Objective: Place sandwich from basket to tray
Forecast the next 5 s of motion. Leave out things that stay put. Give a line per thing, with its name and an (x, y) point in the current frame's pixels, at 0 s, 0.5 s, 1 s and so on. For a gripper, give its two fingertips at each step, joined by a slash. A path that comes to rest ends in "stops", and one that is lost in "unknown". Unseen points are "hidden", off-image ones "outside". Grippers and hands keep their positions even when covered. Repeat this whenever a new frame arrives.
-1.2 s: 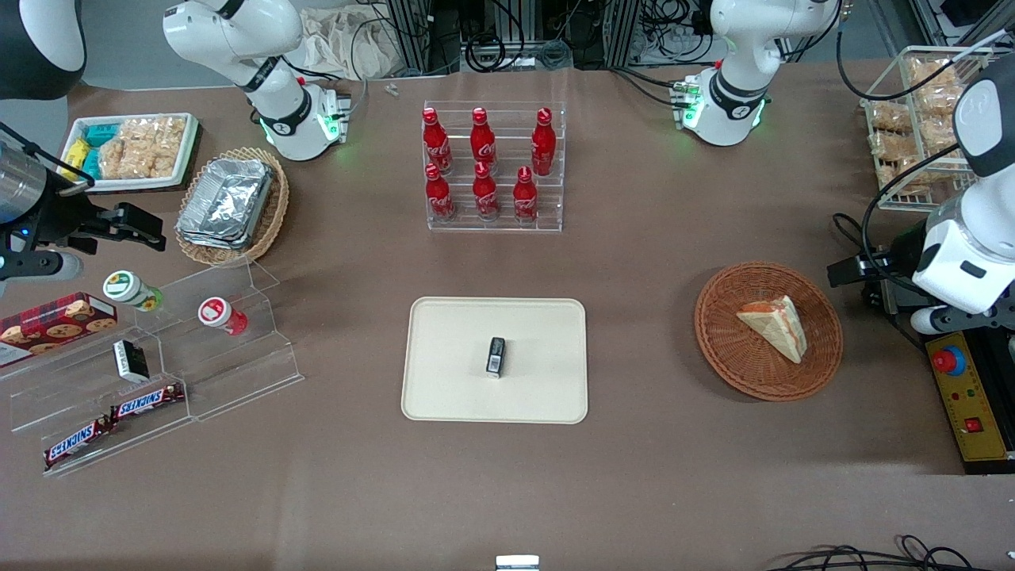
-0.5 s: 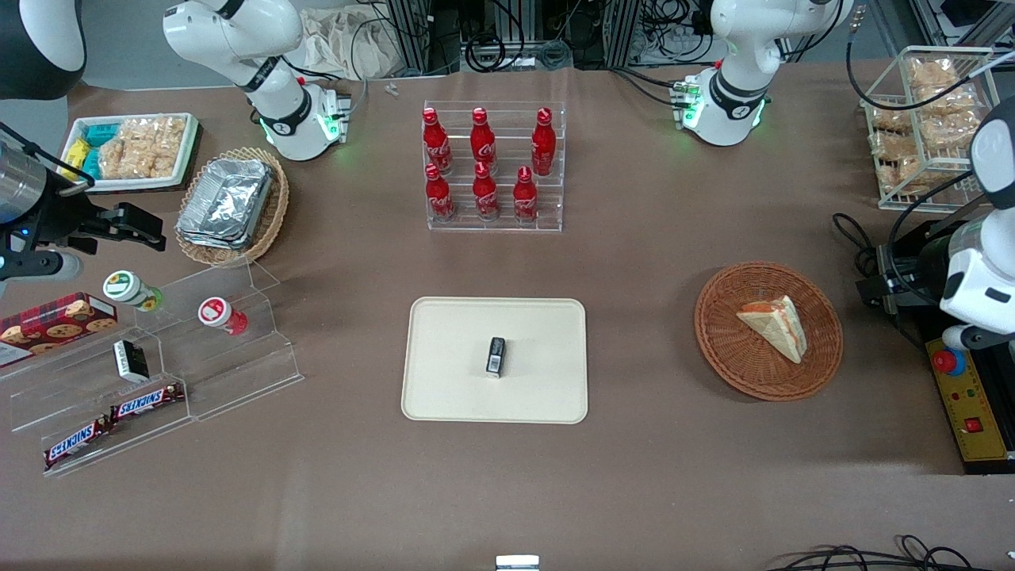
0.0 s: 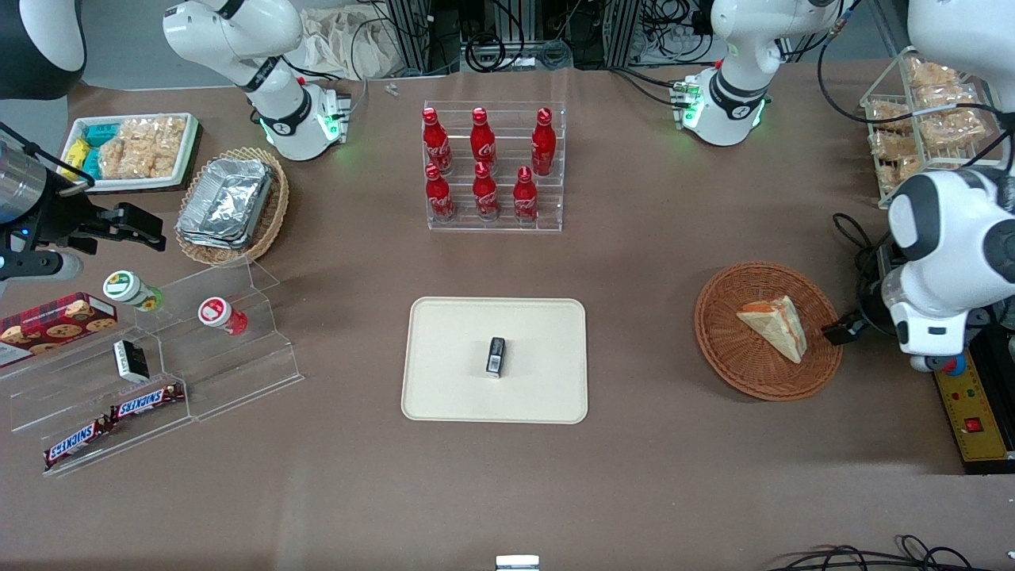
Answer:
triangular sandwich: (774, 327) (774, 327) (774, 327) (774, 327) (780, 334) hidden hidden hidden hidden hidden (553, 368)
gripper: (836, 338)/(869, 306) (797, 341)/(821, 304) (785, 346)/(808, 310) (773, 341)/(795, 308) (780, 339)/(789, 326) (798, 322)/(806, 315) (738, 314)/(749, 310) (617, 343)/(627, 342) (562, 355)/(571, 355) (548, 365)/(570, 364) (569, 378)/(619, 375)

